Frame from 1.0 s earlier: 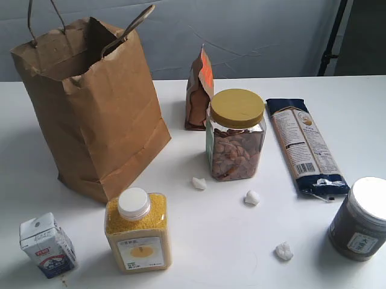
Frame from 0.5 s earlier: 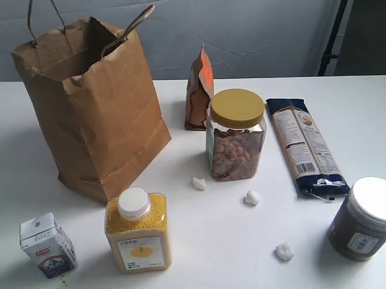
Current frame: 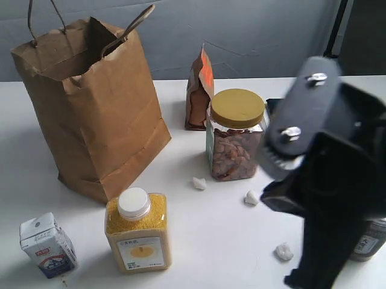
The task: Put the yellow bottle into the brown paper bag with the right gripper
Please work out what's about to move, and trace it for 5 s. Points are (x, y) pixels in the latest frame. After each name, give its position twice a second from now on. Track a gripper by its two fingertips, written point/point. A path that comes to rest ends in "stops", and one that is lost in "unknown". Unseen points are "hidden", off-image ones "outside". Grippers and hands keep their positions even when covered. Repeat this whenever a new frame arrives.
yellow grain bottle with white cap: (138, 231) (138, 231) (126, 229) (115, 228) (23, 77) (70, 4) (72, 43) hidden hidden hidden hidden
robot's right gripper: (268, 200)/(268, 198) (154, 234)/(176, 163) (133, 253)/(148, 195) (110, 243)/(128, 205) outside/(46, 36) outside (64, 47)/(91, 27) (61, 47)/(99, 18) outside (154, 98)/(154, 98) (344, 125)/(344, 125)

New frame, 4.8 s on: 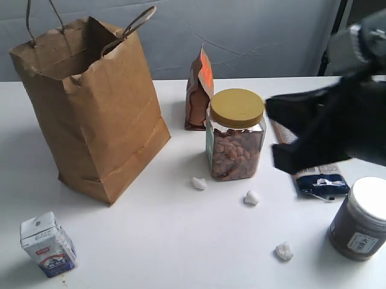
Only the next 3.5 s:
robot's right gripper: (266, 103)/(266, 103) outside outside outside outside outside stops

